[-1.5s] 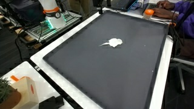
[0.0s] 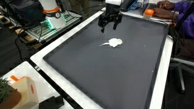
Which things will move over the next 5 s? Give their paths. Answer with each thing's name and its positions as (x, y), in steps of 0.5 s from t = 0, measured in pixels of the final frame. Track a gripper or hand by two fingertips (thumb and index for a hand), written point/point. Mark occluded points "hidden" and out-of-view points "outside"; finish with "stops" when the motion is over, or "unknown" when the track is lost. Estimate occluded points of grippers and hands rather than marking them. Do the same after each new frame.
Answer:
hand on the right: (160, 8)/(157, 6) (159, 7)/(156, 5) (159, 7)/(155, 5) (159, 7)/(155, 5) (159, 7)/(155, 6) (159, 7)/(156, 6) (158, 7)/(152, 6) (158, 7)/(152, 6) (159, 8)/(156, 7) stops
gripper: (103, 32)/(114, 30) (104, 38)/(116, 37) (107, 41)/(117, 41) (109, 44)/(119, 44) (111, 45)/(114, 45) (111, 45)/(111, 45) (112, 37)/(120, 37) (106, 26)/(118, 24) (104, 24)/(114, 21) (102, 28)/(113, 24) (102, 29)/(113, 24)

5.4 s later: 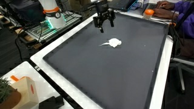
hand on the right: (159, 7)/(156, 6) (159, 6)/(156, 5) (158, 6)/(155, 5) (158, 7)/(155, 6) (160, 7)/(157, 5) (163, 6)/(159, 4) (166, 9)/(162, 6) (167, 11)/(163, 9) stops
gripper: (103, 32)/(112, 27) (101, 36)/(110, 30) (101, 37)/(109, 31) (102, 38)/(110, 32) (103, 37)/(111, 31) (104, 32)/(112, 26) (105, 24)/(115, 19) (108, 20)/(118, 15) (110, 18)/(120, 14) (112, 18)/(123, 15) (114, 19)/(125, 16)

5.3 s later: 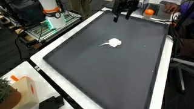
gripper: (115, 22)/(126, 20) (120, 28)/(128, 22) (122, 35)/(129, 27) (126, 35)/(132, 28) (125, 36)/(131, 28) (120, 35)/(126, 28) (114, 34)/(121, 28) (114, 34)/(120, 28) (121, 36)/(129, 30) (126, 39)/(134, 32) (125, 41)/(133, 35)

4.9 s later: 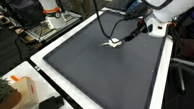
gripper: (125, 41)/(133, 34) (123, 43)/(131, 37) (118, 42)/(125, 36) (115, 42)/(121, 37) (114, 43)/(120, 37) (113, 42)/(119, 37) (112, 42)/(118, 37) (113, 41)/(119, 36) (121, 38)/(128, 32) (124, 33)/(132, 27) (124, 32)/(133, 26)

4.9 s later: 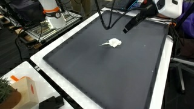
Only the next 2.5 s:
gripper: (124, 32)/(133, 26) (123, 35)/(132, 28) (121, 38)/(132, 27) (121, 36)/(135, 22) (128, 37)/(142, 22) unknown

